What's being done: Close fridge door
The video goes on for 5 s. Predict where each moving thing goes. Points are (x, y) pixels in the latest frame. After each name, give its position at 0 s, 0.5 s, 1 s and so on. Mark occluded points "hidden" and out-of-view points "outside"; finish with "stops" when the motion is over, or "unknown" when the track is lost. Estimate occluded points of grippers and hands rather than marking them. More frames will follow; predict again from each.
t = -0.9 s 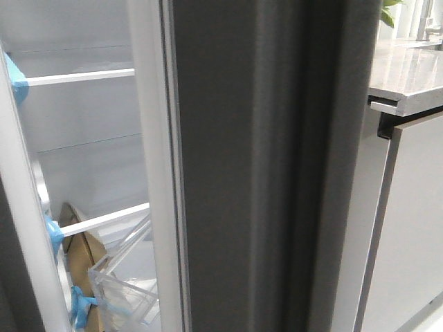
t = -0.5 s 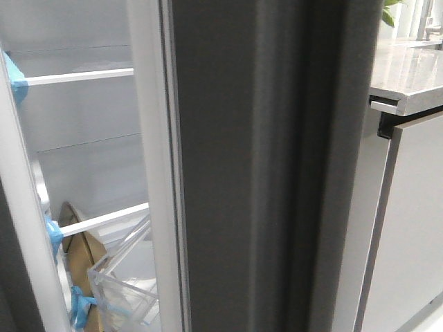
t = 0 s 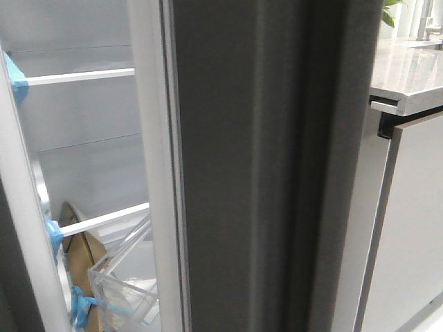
dark gray fridge door: (251, 166) (251, 166) (246, 166) (220, 164) (187, 162) (183, 162) (178, 162) stops

